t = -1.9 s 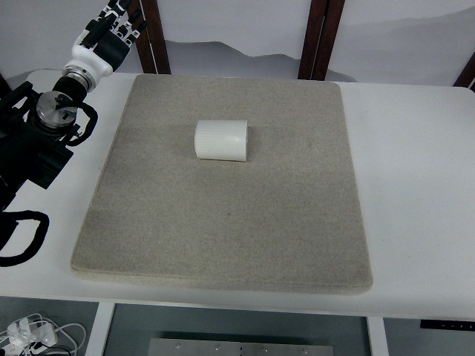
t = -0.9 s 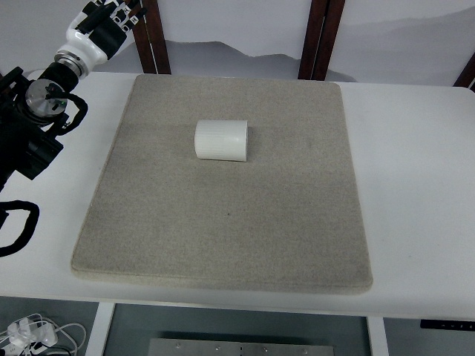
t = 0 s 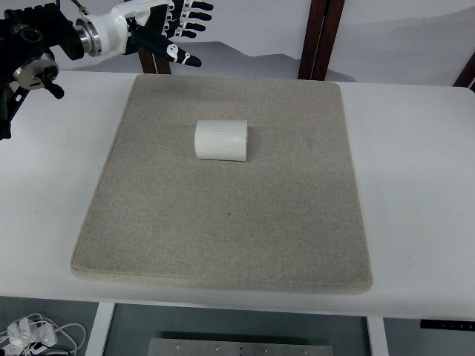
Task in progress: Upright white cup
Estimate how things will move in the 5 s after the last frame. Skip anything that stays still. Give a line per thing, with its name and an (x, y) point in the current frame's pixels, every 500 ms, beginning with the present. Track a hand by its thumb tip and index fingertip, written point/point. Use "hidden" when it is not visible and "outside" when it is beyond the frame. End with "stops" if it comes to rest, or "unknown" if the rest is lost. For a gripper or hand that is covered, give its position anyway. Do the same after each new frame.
white cup: (221, 140) (221, 140) (221, 140) (221, 140) (221, 140) (221, 140) (220, 142) (219, 144) (225, 127) (238, 97) (228, 72)
black and white robot hand: (200, 64)/(213, 7) (210, 125)/(238, 73) (204, 143)/(235, 95) (217, 152)/(247, 106) (226, 159)/(256, 116) (226, 156)/(253, 122) (226, 159)/(253, 123) (224, 163)/(252, 126) (232, 147)/(258, 107) (246, 113)/(263, 68) (233, 82)/(240, 34)

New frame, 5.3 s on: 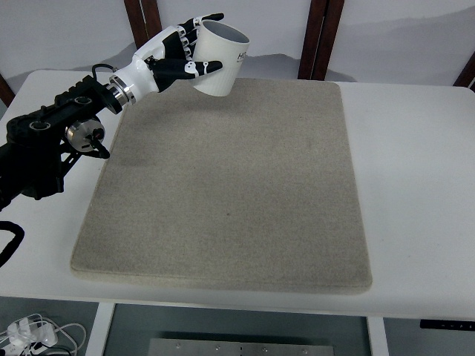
white cup: (219, 58) (217, 74) (213, 91) (212, 104) (215, 112) (214, 119) (206, 120) (201, 120) stops
black and white robot hand: (222, 65)/(223, 16) (219, 81)/(217, 34) (217, 98)/(213, 53) (218, 111)/(213, 67) (221, 119)/(216, 76) (220, 122)/(213, 75) (216, 110)/(208, 61) (195, 77)/(183, 26) (162, 34)/(141, 1) (128, 13)/(109, 1) (117, 36)/(122, 10)

